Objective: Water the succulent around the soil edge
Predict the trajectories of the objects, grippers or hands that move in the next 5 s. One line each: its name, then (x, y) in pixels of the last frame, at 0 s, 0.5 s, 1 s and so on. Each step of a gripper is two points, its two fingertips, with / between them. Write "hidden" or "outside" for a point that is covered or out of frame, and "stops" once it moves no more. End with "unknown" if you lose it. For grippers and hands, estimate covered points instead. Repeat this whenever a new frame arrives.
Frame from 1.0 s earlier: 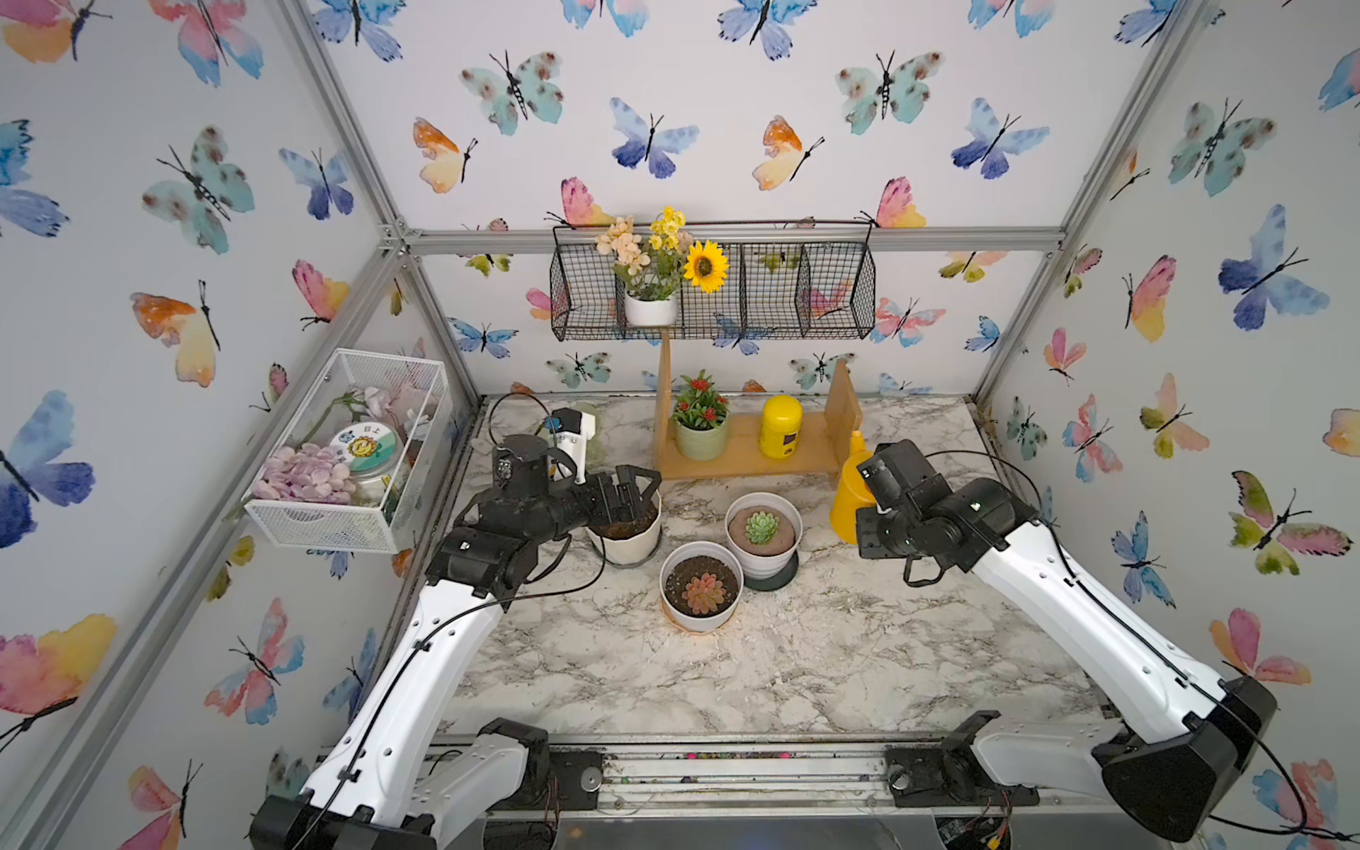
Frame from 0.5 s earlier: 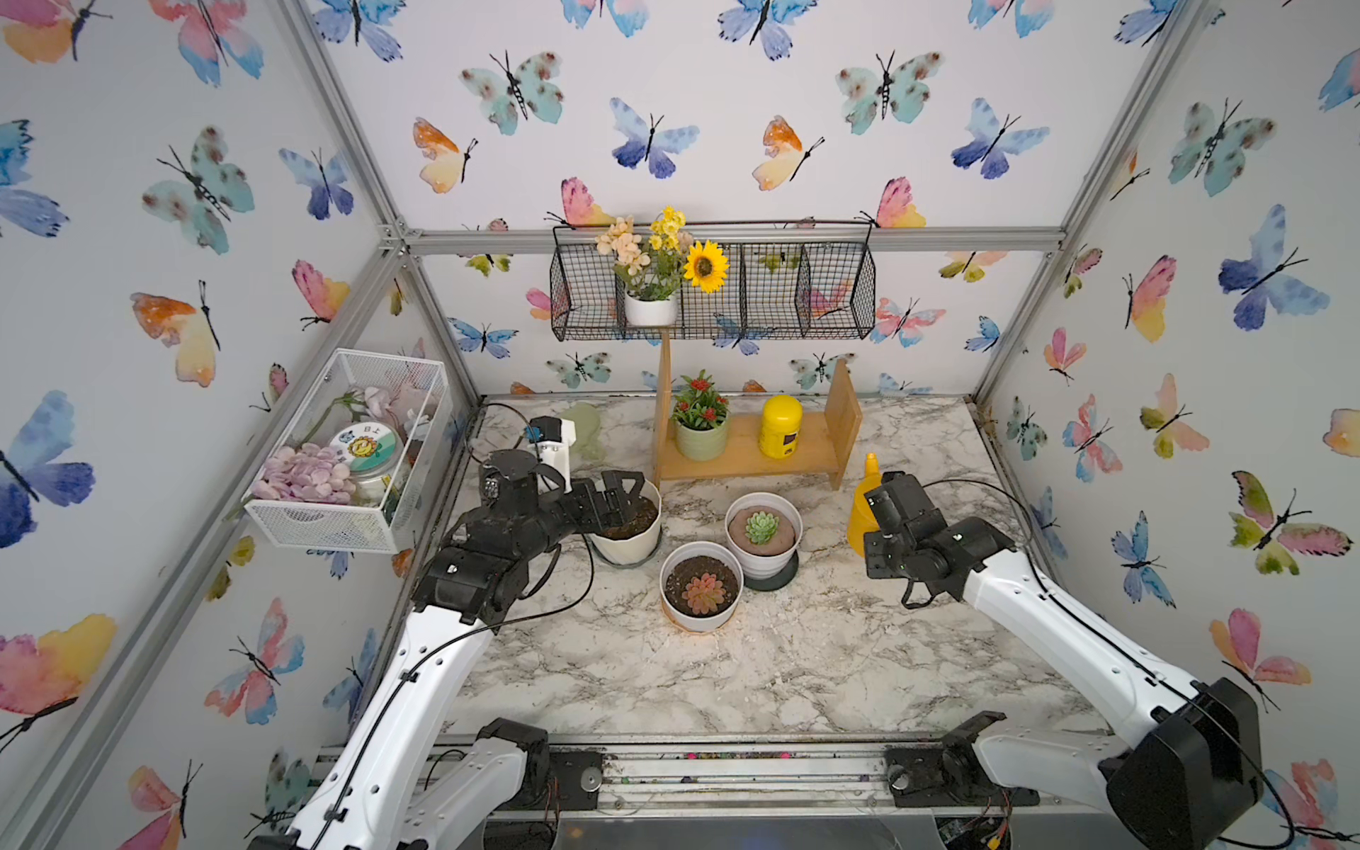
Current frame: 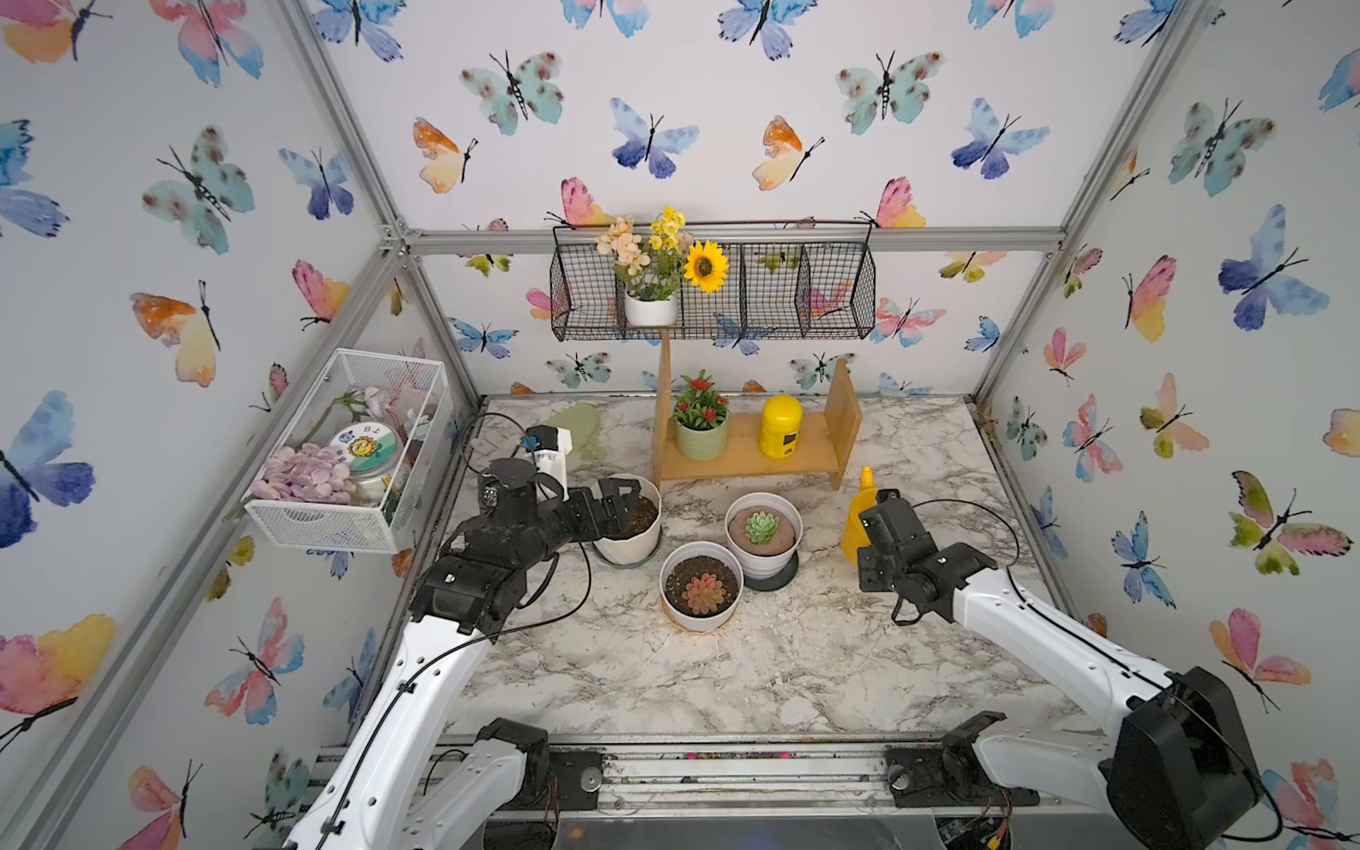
left gripper: (638, 482)/(601, 480) (640, 487)/(603, 483) (640, 487)/(603, 484) (610, 493)/(584, 497) (535, 501)/(487, 504) (541, 524)/(488, 529) (547, 526)/(496, 532) (559, 520)/(510, 527) stops
right gripper: (865, 550)/(882, 546) (860, 555)/(877, 551) (858, 557)/(876, 552) (863, 544)/(897, 535) (971, 480)/(1024, 484) (935, 514)/(988, 518) (915, 512)/(966, 519) (913, 514)/(964, 520) (894, 508)/(943, 512) stops

